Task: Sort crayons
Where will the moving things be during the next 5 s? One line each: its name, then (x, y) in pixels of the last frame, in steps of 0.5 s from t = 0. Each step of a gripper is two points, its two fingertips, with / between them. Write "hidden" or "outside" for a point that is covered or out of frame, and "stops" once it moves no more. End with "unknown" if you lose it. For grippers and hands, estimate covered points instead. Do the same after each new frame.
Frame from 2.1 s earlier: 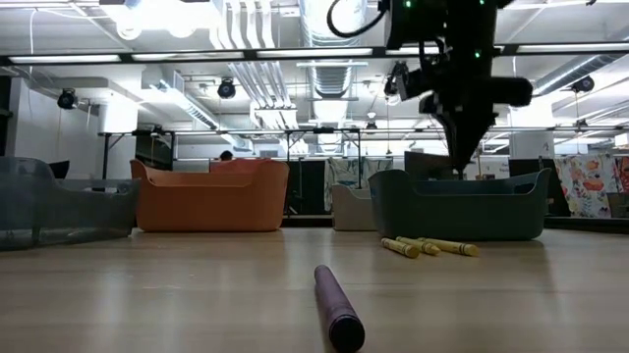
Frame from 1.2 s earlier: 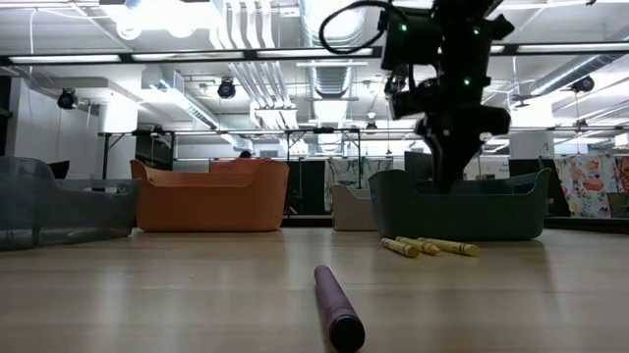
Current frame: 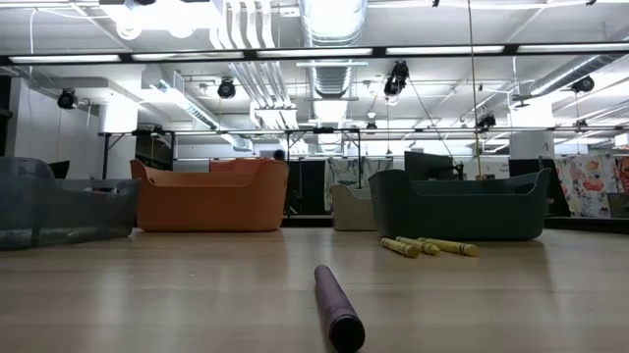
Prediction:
purple crayon: (336, 303) (336, 303) (336, 303) (336, 303) (302, 286) hidden hidden hidden hidden (353, 42) hidden
robot's left gripper: outside (271, 41)/(314, 19) (307, 211)/(408, 191) (273, 270)/(350, 265) (276, 300)/(283, 300) outside outside outside outside outside outside
robot's right gripper: outside outside outside outside outside outside outside outside outside (345, 11)/(345, 11) (380, 156)/(380, 156)

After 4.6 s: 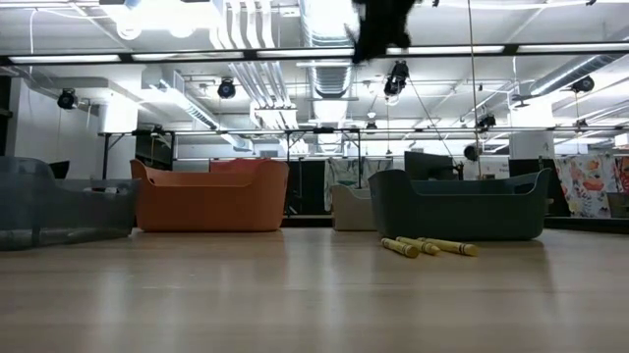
robot's left gripper: outside outside outside outside outside outside (358, 61)/(375, 53) (385, 135)/(400, 130) (355, 159)/(369, 155) (357, 159)/(369, 146) (374, 178)/(387, 168)
robot's right gripper: (354, 54)/(354, 55) (386, 167)/(386, 167) (391, 184)/(392, 184) (391, 161)/(393, 162) (395, 54)/(398, 60) outside outside outside outside outside outside

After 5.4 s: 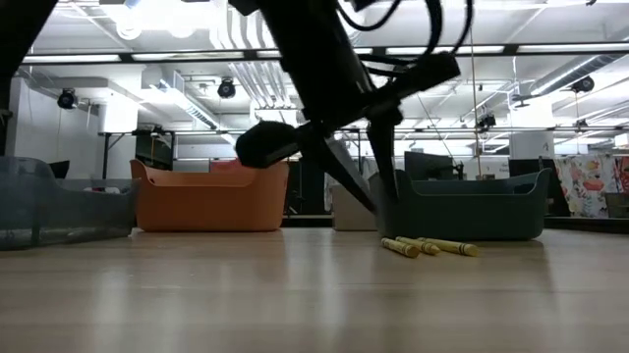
yellow crayon: (399, 247) (400, 247) (386, 249) (334, 212) (255, 122) hidden hidden hidden hidden hidden hidden
robot's left gripper: (375, 203)/(391, 197) (389, 229)/(406, 224) (373, 254)/(389, 251) (340, 234)/(340, 234) (244, 101)/(244, 101) (223, 148)/(223, 148) (205, 197)/(205, 197) (201, 199)/(205, 199) (240, 124)/(244, 122) outside (210, 31)/(213, 27)
robot's right gripper: outside outside outside outside outside outside (386, 23)/(390, 29) (378, 41)/(382, 46) (382, 8)/(386, 17) outside (502, 114)/(513, 121)

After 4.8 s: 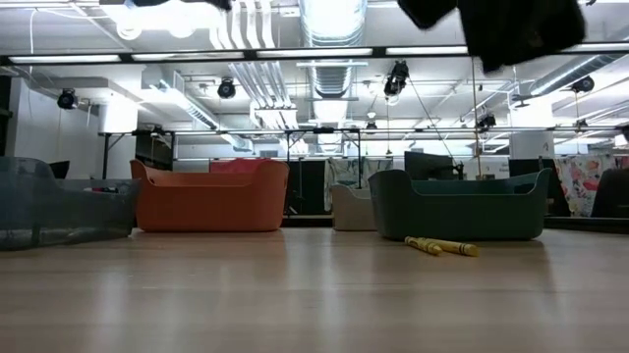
yellow crayon: (447, 246) (447, 246) (447, 246) (447, 246) (447, 246) (453, 246) (458, 245) (460, 245) (462, 245) hidden hidden
robot's left gripper: (232, 5)/outside (191, 44)/(193, 42) (176, 50)/(178, 47) (177, 50)/(179, 47) (178, 51)/(180, 48) (179, 51)/(181, 48) (180, 50)/(181, 47) (204, 27)/(206, 22) (225, 31)/(227, 26) outside outside
robot's right gripper: (472, 49)/(481, 62) (495, 179)/(507, 181) (443, 203)/(454, 204) (445, 218)/(455, 218) (447, 235)/(459, 235) (450, 245)/(461, 244) (459, 253)/(469, 252) (464, 255)/(472, 254) (467, 251)/(468, 251) (410, 51)/(410, 51) outside

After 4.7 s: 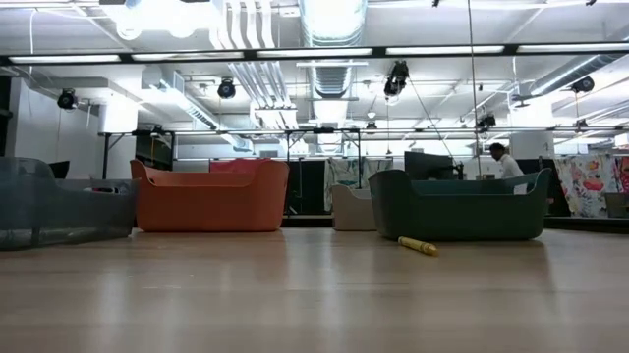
yellow crayon: hidden hidden hidden hidden (210, 149) (207, 176) hidden hidden hidden hidden hidden
robot's left gripper: outside outside outside outside (250, 105)/(250, 105) (221, 171)/(221, 171) (214, 180)/(217, 181) (235, 158)/(240, 157) (295, 58)/(298, 51) (299, 23)/(302, 14) (293, 10)/(296, 1)
robot's right gripper: outside outside outside outside outside outside outside outside (342, 60)/(361, 78) (421, 177)/(443, 181) (420, 229)/(441, 229)

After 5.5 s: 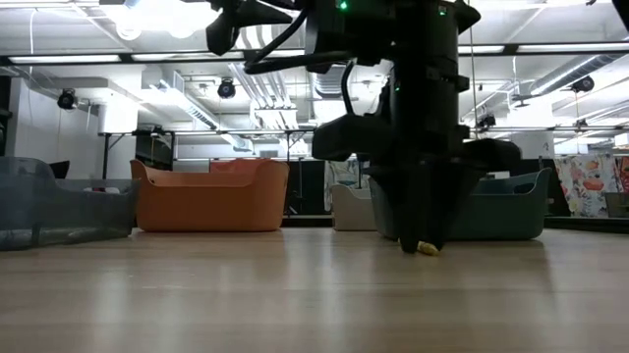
yellow crayon: (419, 246) (409, 246) hidden hidden hidden hidden (262, 39) (191, 176) hidden hidden hidden
robot's left gripper: (291, 17)/(294, 7) (291, 1)/outside outside outside outside outside (275, 39)/(275, 39) (206, 170)/(206, 170) (201, 180)/(204, 180) (216, 63)/(218, 59) (151, 1)/outside
robot's right gripper: (415, 254)/(434, 253) (419, 249)/(420, 249) (339, 39)/(340, 40) outside outside outside outside outside outside outside (404, 18)/(407, 22)

